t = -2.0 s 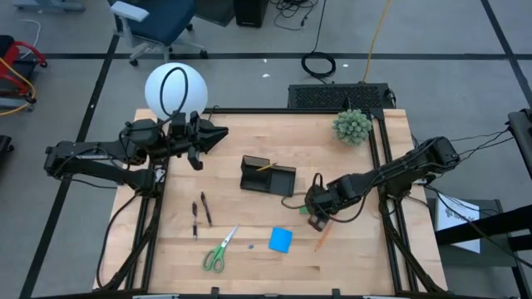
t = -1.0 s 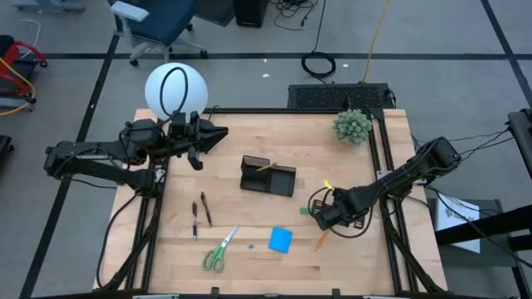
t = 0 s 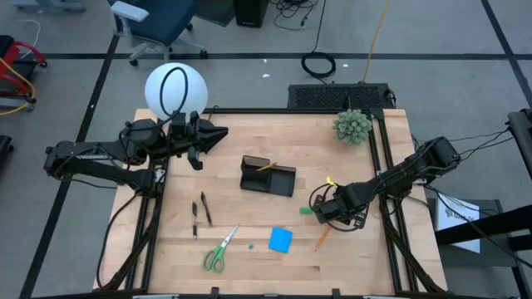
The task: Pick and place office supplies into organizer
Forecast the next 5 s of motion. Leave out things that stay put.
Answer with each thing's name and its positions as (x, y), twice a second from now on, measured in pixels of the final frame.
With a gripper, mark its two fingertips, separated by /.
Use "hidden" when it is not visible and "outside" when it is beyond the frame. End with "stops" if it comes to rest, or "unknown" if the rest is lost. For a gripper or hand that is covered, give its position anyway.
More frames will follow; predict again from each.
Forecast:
orange pencil: (327, 230) (327, 230) (327, 230) (329, 232) (330, 232) (324, 228) (318, 218) (312, 205) (302, 185) (291, 164) (278, 154)
robot's right gripper: (332, 215)/(338, 218) (332, 217)/(339, 220) (332, 217)/(339, 220) (334, 218)/(336, 218) (334, 217)/(334, 218) (328, 214)/(329, 215) (318, 200)/(318, 201) (308, 192)/(309, 192) (300, 178)/(300, 177) (292, 155)/(292, 154) (278, 142)/(279, 141)

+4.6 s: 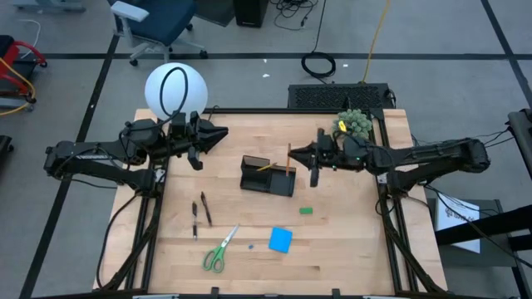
orange pencil: (288, 159) (276, 153) (263, 147) (261, 145) (260, 148) (262, 153) (261, 155) (259, 156) (257, 157) (249, 172) (249, 172)
robot's right gripper: (288, 152)/(288, 152) (276, 139)/(276, 138) (260, 139)/(261, 139) (260, 137)/(260, 137) (257, 141)/(258, 140) (261, 148)/(261, 148) (264, 152)/(264, 152) (266, 154)/(266, 153) (265, 154)/(266, 152) (265, 153)/(266, 149) (269, 152)/(270, 147)

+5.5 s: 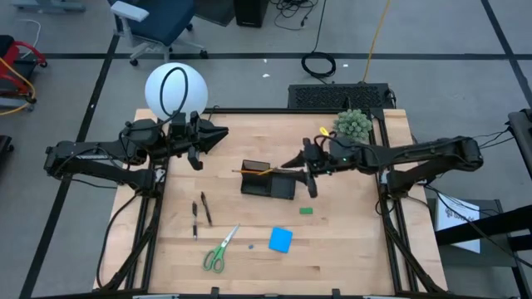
robot's right gripper: (281, 175)/(281, 167) (294, 202)/(292, 194) (296, 207)/(294, 199) (287, 208)/(286, 201) (271, 222)/(270, 214) (267, 234)/(267, 227) (280, 224)/(282, 218) (286, 212)/(289, 206) (285, 222)/(287, 217) (281, 234)/(282, 230) (281, 237)/(283, 233)

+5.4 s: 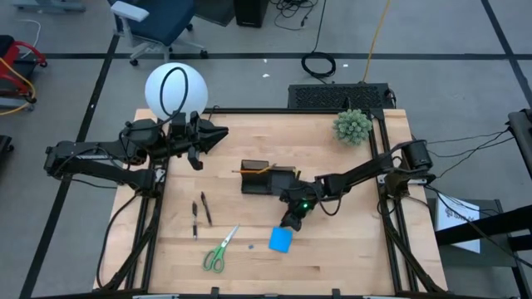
blue sticky note pad: (280, 240) (280, 240) (280, 240) (280, 240) (280, 240) (279, 242) (279, 244) (279, 246) (278, 247) stops
robot's right gripper: (280, 226)/(281, 222) (282, 226)/(284, 221) (283, 231)/(285, 227) (281, 231)/(284, 225) (280, 234)/(284, 228) (281, 239)/(284, 233) (282, 240)/(284, 235) (280, 242)/(283, 238) (282, 243)/(284, 240) stops

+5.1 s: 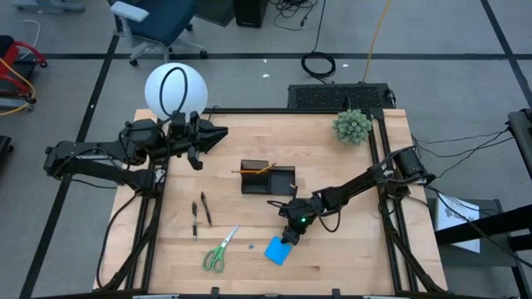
blue sticky note pad: (278, 251) (277, 252) (276, 252) (272, 255) (267, 259) (265, 262) stops
robot's left gripper: (228, 129)/(228, 132) (228, 129)/(228, 132) (228, 129)/(228, 132) (228, 129)/(228, 132) (228, 129)/(228, 132) (228, 129)/(228, 132) (228, 129)/(228, 132) (228, 129)/(228, 132) (228, 129)/(227, 130) (220, 197)/(218, 198) (232, 237)/(232, 239)
robot's right gripper: (285, 244)/(287, 243) (286, 247)/(290, 242) (284, 251)/(287, 247) (280, 252)/(283, 247) (274, 254)/(278, 248) (273, 259)/(276, 254) (274, 258)/(277, 253) (268, 255)/(271, 251) (270, 250)/(273, 246) (284, 240)/(287, 234) (294, 218)/(298, 214)

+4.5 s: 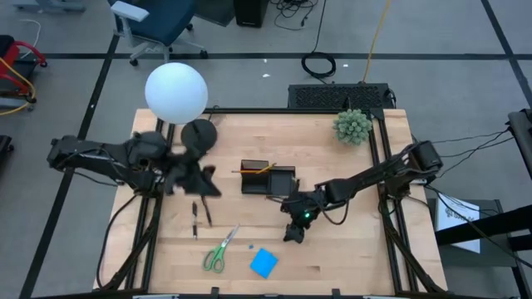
blue sticky note pad: (263, 263) (263, 263) (263, 263) (263, 263) (263, 263) (265, 262) (275, 250) (282, 244) (286, 241) stops
robot's left gripper: (220, 197)/(218, 198) (232, 237)/(232, 239) (242, 263)/(242, 265) (245, 263)/(245, 265) (253, 280)/(253, 283) (256, 273)/(256, 275) (266, 257)/(265, 260) (273, 250)/(273, 252) (276, 247)/(276, 250) (279, 243)/(279, 245) (281, 244)/(281, 246)
robot's right gripper: (284, 240)/(287, 234) (294, 218)/(298, 214) (292, 213)/(297, 209) (291, 210)/(295, 206) (290, 209)/(295, 205) (290, 208)/(295, 205) (290, 209)/(295, 205) (308, 219)/(315, 217) (304, 222)/(309, 222) (301, 229)/(307, 229) (303, 230)/(309, 230)

